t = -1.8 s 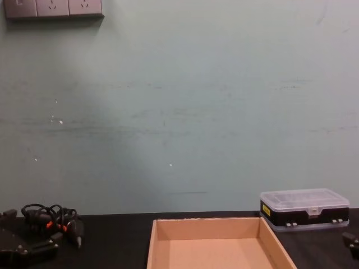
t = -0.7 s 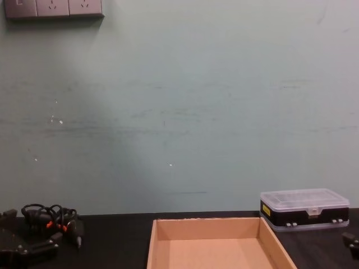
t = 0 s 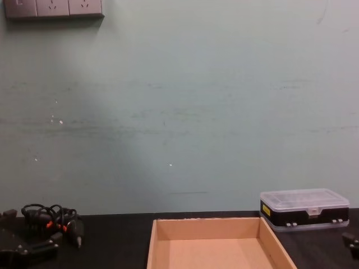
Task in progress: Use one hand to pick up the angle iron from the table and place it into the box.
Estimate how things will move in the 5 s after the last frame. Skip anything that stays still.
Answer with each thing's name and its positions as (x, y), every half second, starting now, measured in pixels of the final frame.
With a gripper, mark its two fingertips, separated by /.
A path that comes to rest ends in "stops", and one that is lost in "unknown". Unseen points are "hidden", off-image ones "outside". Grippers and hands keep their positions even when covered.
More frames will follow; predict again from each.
robot's right gripper: (348, 239)/outside (345, 231)/outside (345, 192)/outside (317, 212)/(357, 199) outside outside outside outside outside outside outside

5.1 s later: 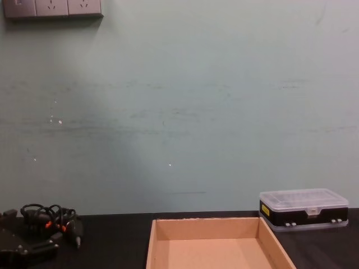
silver angle iron: hidden (271, 216) (249, 217) (248, 236) (249, 254) (250, 263) stops
robot's right gripper: outside (277, 203)/(281, 202) (252, 206)/(256, 204) (255, 228)/(259, 227) (249, 239)/(253, 237) (240, 232)/(258, 225) (237, 221)/(271, 207) (241, 243)/(270, 215) outside outside outside

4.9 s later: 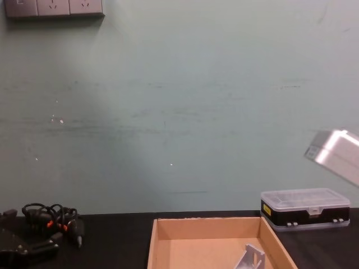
silver angle iron: hidden hidden hidden hidden hidden hidden (220, 258) (209, 223) (203, 249) hidden (202, 267)
robot's right gripper: outside outside outside outside outside outside (218, 244)/(230, 227) (205, 219)/(219, 209) (198, 252)/(212, 242) (195, 262)/(213, 249) (190, 250)/(221, 228)

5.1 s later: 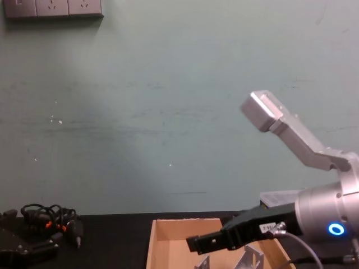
robot's right gripper: (190, 246)/(222, 224) (193, 234)/(227, 208) outside/(229, 265) outside outside outside outside outside (218, 252)/(222, 249) (239, 205)/(243, 202) (228, 207)/(231, 205)

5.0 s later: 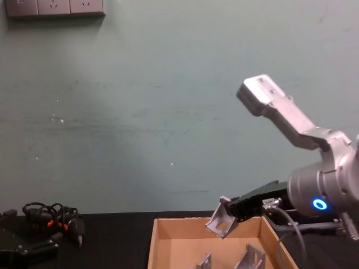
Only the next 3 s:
silver angle iron: (223, 219) (223, 236) (223, 253) (223, 256) stops
robot's right gripper: (228, 207)/(231, 205) (221, 229)/(224, 227) (223, 237)/(227, 235) (216, 229)/(233, 217) (224, 206)/(258, 180) (275, 219)/(316, 192) (282, 226)/(324, 199)

